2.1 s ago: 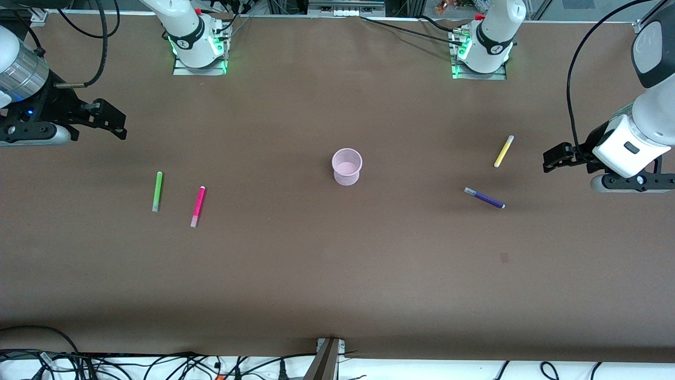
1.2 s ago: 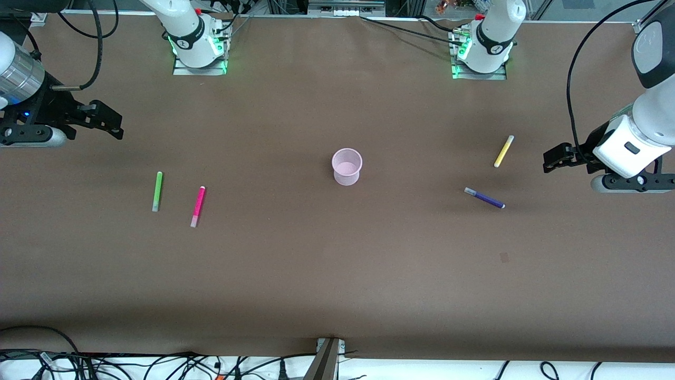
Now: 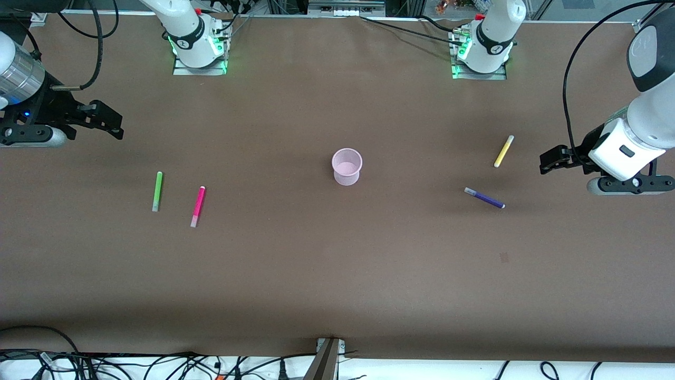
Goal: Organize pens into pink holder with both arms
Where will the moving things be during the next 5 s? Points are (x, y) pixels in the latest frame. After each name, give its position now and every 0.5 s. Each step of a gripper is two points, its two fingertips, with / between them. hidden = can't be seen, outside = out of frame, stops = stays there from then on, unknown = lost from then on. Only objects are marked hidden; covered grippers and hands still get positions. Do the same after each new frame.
robot's left gripper: (542, 170)/(582, 169) (542, 171)/(582, 170) (543, 172)/(582, 171) (539, 179)/(574, 170) (528, 196)/(552, 175) (518, 214)/(529, 186) (502, 219)/(509, 193) (494, 224)/(500, 198) (492, 219)/(496, 199) (493, 215)/(496, 200) (496, 210)/(496, 206)
robot's right gripper: (76, 136)/(119, 136) (76, 136)/(119, 136) (76, 136)/(119, 136) (76, 136)/(119, 136) (76, 136)/(119, 136) (76, 136)/(119, 136) (75, 136)/(118, 136) (86, 145)/(128, 146) (106, 160)/(144, 160) (126, 169)/(162, 168) (159, 182)/(189, 184)

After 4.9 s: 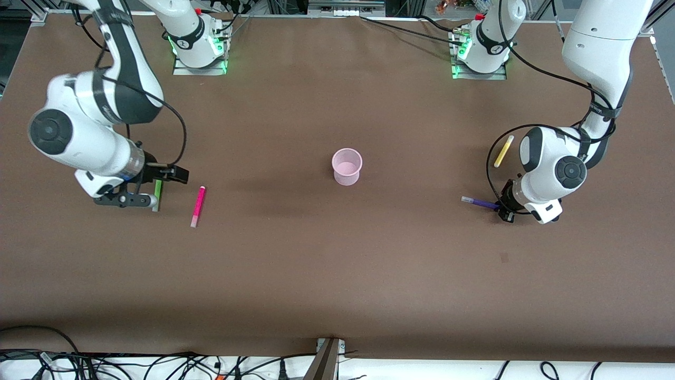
purple pen: (483, 204) (481, 206) (438, 182) (381, 164) (362, 169) (355, 164) (350, 163) stops
pink pen: (198, 206) (198, 206) (198, 206) (198, 206) (197, 206) (194, 206) (194, 207) (191, 201) (200, 191) (215, 180) (268, 163)
robot's left gripper: (496, 210)/(496, 206) (498, 217)/(499, 212) (459, 195)/(462, 190) (391, 175)/(394, 171) (372, 179)/(376, 176) (366, 171)/(371, 167) (359, 171)/(363, 168) (358, 176)/(369, 167) (366, 181)/(392, 161) (426, 180)/(457, 155) (456, 193)/(491, 169)
robot's right gripper: (153, 179)/(184, 181) (180, 185)/(206, 187) (190, 188)/(210, 190) (190, 188)/(207, 190) (190, 190)/(204, 192) (195, 191)/(200, 192) (195, 192)/(199, 192) (192, 183)/(197, 184) (197, 172)/(201, 173) (220, 161)/(224, 164) (278, 143)/(281, 147)

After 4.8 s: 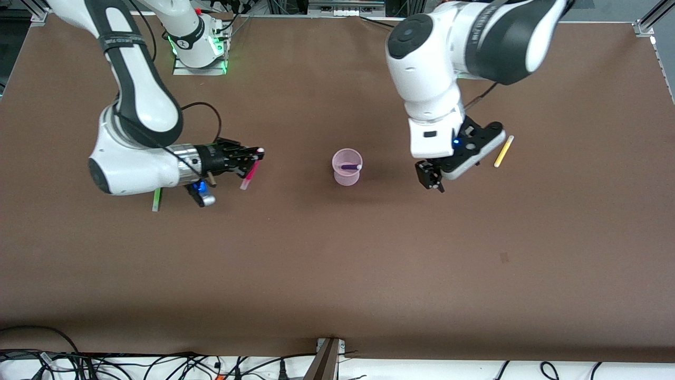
pink pen: (252, 169) (304, 148) (340, 138) (345, 145) (347, 148) (351, 147) (350, 160) stops
robot's left gripper: (441, 188)/(472, 163) (542, 202)/(581, 185) (547, 182)/(590, 176) (543, 179)/(580, 176) (535, 172)/(572, 171) (531, 172)/(567, 172) (537, 175)/(575, 176) (538, 177)/(576, 178) (532, 178)/(569, 179) stops
robot's right gripper: (258, 151)/(262, 155) (317, 127)/(321, 131) (350, 121)/(353, 125) (351, 131)/(354, 135) (355, 134)/(358, 138) (359, 132)/(362, 136) (355, 132)/(364, 144) (338, 135)/(358, 152) (287, 146)/(309, 161) (211, 127)/(239, 140) (106, 118)/(137, 122)

